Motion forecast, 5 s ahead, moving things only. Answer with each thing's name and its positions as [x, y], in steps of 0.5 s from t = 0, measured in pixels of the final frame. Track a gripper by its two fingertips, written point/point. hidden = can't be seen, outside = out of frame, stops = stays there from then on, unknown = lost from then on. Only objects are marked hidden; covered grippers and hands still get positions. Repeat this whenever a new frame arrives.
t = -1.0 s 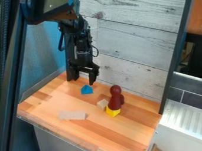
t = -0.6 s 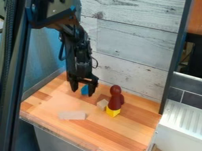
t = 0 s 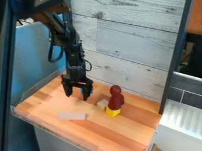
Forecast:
natural wooden cube: [103, 105] [103, 105] [103, 105] [103, 105] [103, 104] [102, 104] [102, 103] [101, 102] [99, 99] [96, 96] [104, 97]
dark red wooden pawn: [115, 98] [115, 98] [115, 98] [115, 98] [117, 101] [121, 110] [125, 118] [127, 126] [119, 134] [111, 142] [109, 144]
black robot gripper: [68, 96]/[85, 100] [77, 94]/[92, 99] [84, 95]/[98, 102] [87, 98]/[100, 105] [90, 100]/[103, 108] [92, 101]/[104, 108] [93, 101]/[105, 109] [94, 101]/[106, 108] [92, 97]/[104, 105] [91, 94]/[102, 101] [99, 96]/[110, 103]

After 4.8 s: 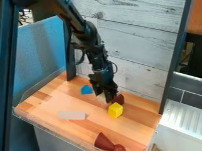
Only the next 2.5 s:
natural wooden cube: [103, 97] [107, 97] [110, 99] [113, 102] [114, 104] [114, 104]
black robot gripper: [97, 96]/[108, 102] [102, 96]/[113, 103] [105, 96]/[116, 104] [107, 100]/[118, 108] [107, 101]/[119, 109] [106, 100]/[120, 108]

